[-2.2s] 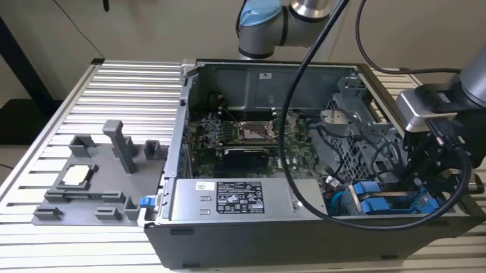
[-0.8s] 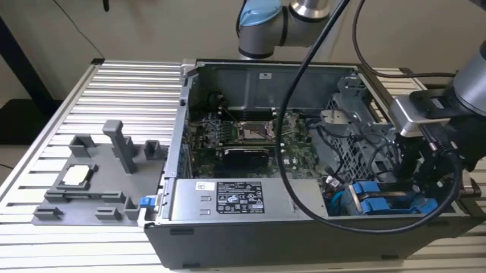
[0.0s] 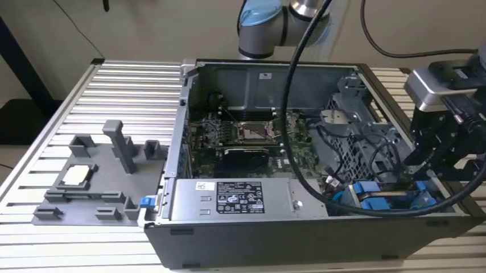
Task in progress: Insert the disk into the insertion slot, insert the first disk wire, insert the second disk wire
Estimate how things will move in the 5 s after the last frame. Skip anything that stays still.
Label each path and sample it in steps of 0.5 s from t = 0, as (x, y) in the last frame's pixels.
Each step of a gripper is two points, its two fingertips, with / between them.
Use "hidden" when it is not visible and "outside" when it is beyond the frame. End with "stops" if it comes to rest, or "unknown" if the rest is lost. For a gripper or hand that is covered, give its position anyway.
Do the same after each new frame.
gripper: (414, 161)/(423, 175) (421, 153)/(430, 167) (421, 153)/(430, 167) (413, 154)/(422, 167) (410, 152)/(418, 166) (397, 145)/(404, 159) (385, 138)/(390, 151) (376, 132)/(381, 145) (369, 129)/(373, 143) (363, 128)/(368, 142) (360, 128)/(364, 141)

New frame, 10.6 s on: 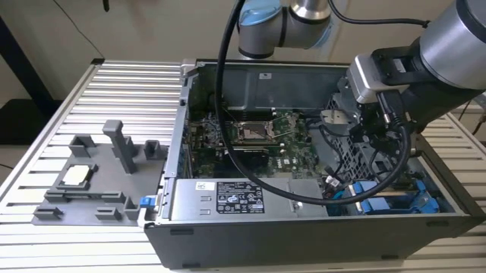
black disk cable with connector: (331, 140) (331, 140) (332, 140) (336, 144) (340, 148) (344, 151) (349, 151) (355, 151) (361, 152) stops
gripper: (357, 133)/(359, 139) (358, 134)/(359, 138) (358, 136)/(359, 139) (361, 145)/(362, 148) (365, 154)/(366, 157) (368, 160)/(370, 163) (373, 163)/(375, 166) (383, 163)/(385, 166) (390, 165)/(392, 168) (392, 168)/(394, 172) (393, 172)/(395, 175)

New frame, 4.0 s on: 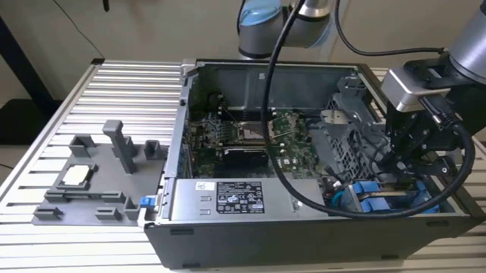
gripper: (390, 165)/(392, 168) (392, 168)/(394, 172) (393, 172)/(395, 175) (393, 172)/(395, 176) (393, 174)/(395, 177) (395, 174)/(397, 178) (395, 176)/(397, 179) (395, 177)/(396, 180) (394, 178)/(395, 181) stops

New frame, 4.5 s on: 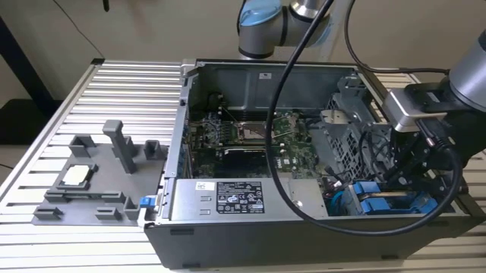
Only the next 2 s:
gripper: (393, 179)/(395, 182) (392, 177)/(396, 184) (397, 170)/(402, 178) (404, 161)/(409, 169) (406, 159)/(411, 167)

